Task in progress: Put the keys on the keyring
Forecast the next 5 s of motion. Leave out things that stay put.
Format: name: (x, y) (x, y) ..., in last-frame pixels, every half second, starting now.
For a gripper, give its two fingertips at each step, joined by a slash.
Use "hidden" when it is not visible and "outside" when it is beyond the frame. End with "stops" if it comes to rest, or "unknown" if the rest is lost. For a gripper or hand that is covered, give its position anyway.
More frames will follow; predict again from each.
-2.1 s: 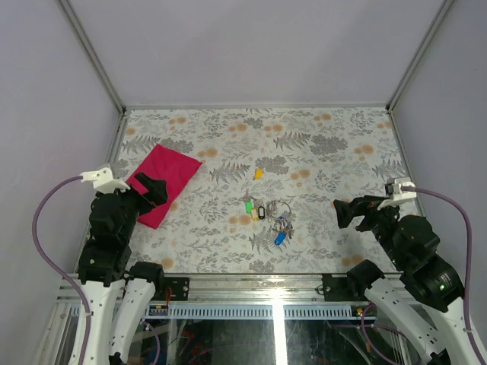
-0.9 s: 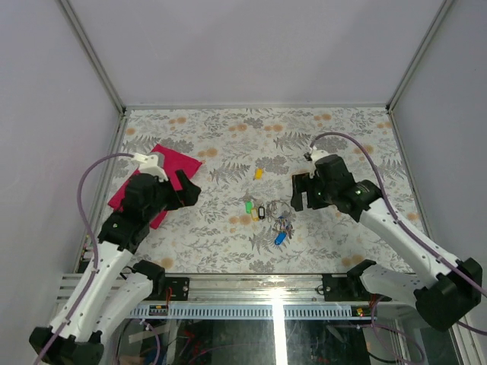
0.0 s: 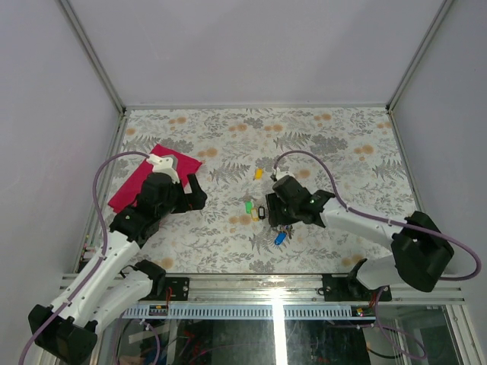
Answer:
robot's left gripper: (180, 197)/(206, 195) (191, 201)/(216, 202) (238, 208)/(255, 214) (277, 212)/(287, 216) (278, 219)/(289, 223) (273, 203)/(286, 206) (261, 191)/(271, 195) (263, 190)/(271, 194) (262, 197)/(269, 201) (266, 202)/(267, 202) (266, 194)/(266, 194)
robot's right gripper: (271, 221)/(284, 218) (283, 221)/(290, 222) (305, 214)/(309, 215) (312, 218)/(315, 220) (311, 219)/(314, 221) (311, 219)/(314, 221) (309, 221)/(313, 222) (309, 222)/(312, 223) (309, 223)/(312, 224) (309, 223)/(312, 224) (310, 218)/(313, 219)

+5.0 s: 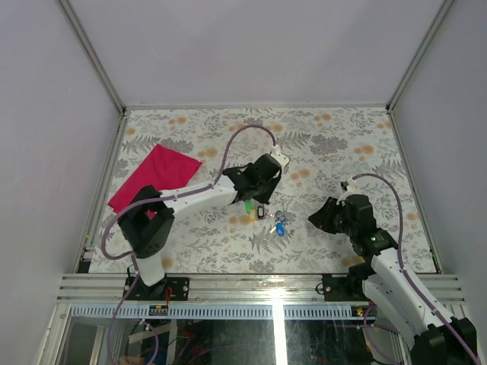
large metal keyring with keys and blue tags: (278, 212) (266, 202) (264, 202) (263, 202) (265, 204) (268, 202) (269, 201) (271, 193) (272, 175) (274, 165) (276, 164)
robot's left gripper: (265, 194)/(266, 195) (260, 190)/(261, 191) (248, 184)/(249, 184) (253, 189)/(254, 189) (255, 191)/(256, 192) (252, 188)/(259, 193) (261, 193)/(262, 193) (262, 192)/(263, 192) (264, 171)/(265, 172) (266, 154)/(267, 154) (267, 157)/(268, 158)
robot's right gripper: (309, 218)/(313, 219) (310, 210)/(314, 211) (305, 211)/(311, 208) (288, 200)/(293, 190) (266, 206)/(267, 202) (271, 200)/(271, 200) (272, 199)/(272, 199) (286, 191)/(294, 182) (315, 188)/(324, 176) (310, 186)/(319, 173) (297, 175)/(303, 163)

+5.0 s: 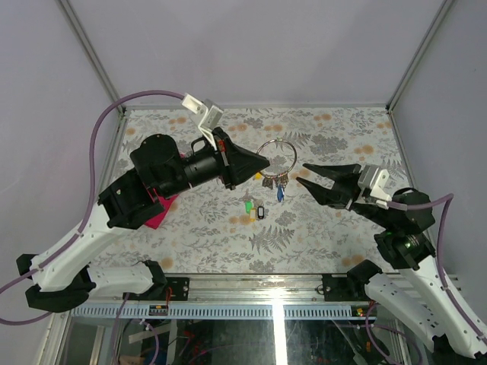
large metal keyring with keys and blue tags: (276, 164) (269, 166) (269, 167) (269, 167) (269, 167) (269, 167) (270, 167) (271, 167) (274, 175) (281, 186) (306, 209)
robot's left gripper: (267, 158)/(268, 158) (260, 158)/(260, 159) (259, 159)/(260, 160) (259, 159)/(260, 159) (259, 159)/(260, 159) (260, 159)/(260, 159) (260, 159)/(261, 159) (261, 159)/(262, 160) (261, 161)/(262, 161) (263, 174)/(267, 176) (254, 179)/(265, 186)
robot's right gripper: (297, 175)/(303, 163) (293, 184)/(298, 172) (287, 186)/(291, 175) (282, 181)/(286, 170) (278, 181)/(282, 171) (280, 174)/(283, 168) (277, 173)/(281, 164) (277, 170)/(278, 166) (286, 168)/(286, 168) (299, 188)/(299, 188) (309, 209)/(309, 209)

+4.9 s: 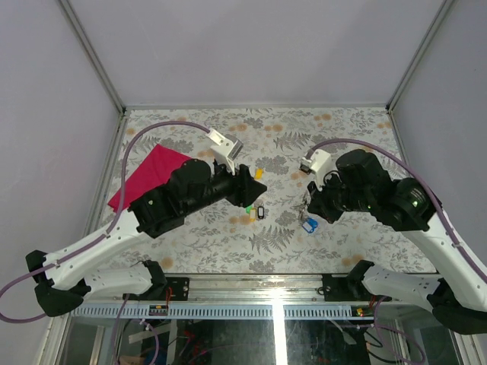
large metal keyring with keys and blue tags: (307, 208) (299, 213) (293, 212) (289, 211) (290, 212) (297, 215) (300, 217) hidden hidden (295, 222) (289, 219)
robot's left gripper: (254, 178)/(266, 185) (261, 195)/(275, 209) (273, 194)/(288, 213) (278, 188)/(292, 205) (284, 190)/(292, 200) (292, 195)/(299, 207) (300, 201)/(305, 213) (301, 200)/(305, 211) (303, 206)/(304, 209) (296, 204)/(297, 206) (290, 203)/(292, 206)
robot's right gripper: (309, 208)/(309, 208) (302, 208)/(302, 208) (294, 205)/(294, 205) (296, 209)/(296, 209) (299, 213)/(299, 213) (301, 216)/(301, 216) (304, 219)/(304, 219) (304, 222)/(304, 222) (305, 224)/(305, 224) (300, 215)/(306, 210) (311, 205)/(319, 195)

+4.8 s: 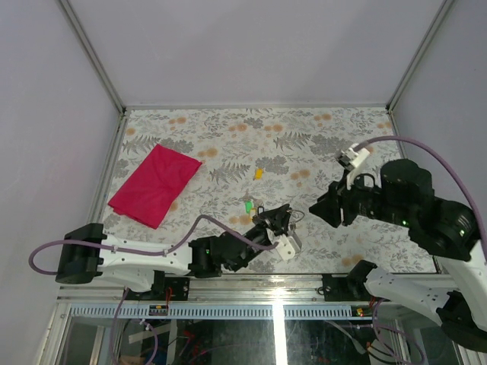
large metal keyring with keys and blue tags: (292, 221) (285, 217) (285, 216) (285, 216) (286, 219) (285, 223) (281, 223) (280, 224) (279, 224) stops
robot's right gripper: (308, 207)/(316, 199) (305, 200)/(314, 192) (295, 203)/(305, 197) (294, 204)/(295, 204) (294, 204)/(294, 204) (295, 206)/(295, 206) (293, 206)/(293, 206) (292, 206)/(292, 206) (298, 204)/(304, 198) (299, 202)/(306, 195) (283, 211)/(290, 204)

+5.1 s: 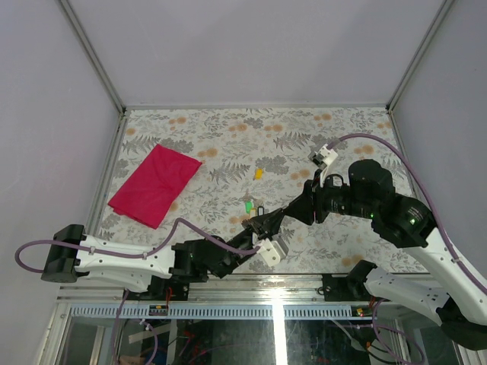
large metal keyring with keys and blue tags: (275, 225) (276, 225) (277, 225) (278, 225) (278, 225) (277, 224) (265, 221) (244, 231) (238, 228) stops
robot's left gripper: (283, 210)/(285, 212) (284, 210)/(285, 212) (284, 209)/(285, 211) (284, 207)/(286, 211) (284, 208)/(286, 210) (285, 209)/(286, 210) (272, 210)/(274, 211) (241, 195)/(242, 195) (221, 187)/(222, 188) (232, 199)/(233, 200) (227, 188)/(228, 189)
robot's right gripper: (284, 210)/(289, 204) (285, 207)/(285, 207) (286, 207)/(286, 207) (287, 207)/(287, 207) (288, 208)/(288, 208) (288, 208)/(290, 206) (303, 195)/(313, 189) (283, 205)/(292, 201) (273, 200)/(281, 197) (276, 207)/(285, 205) (275, 211)/(283, 210)

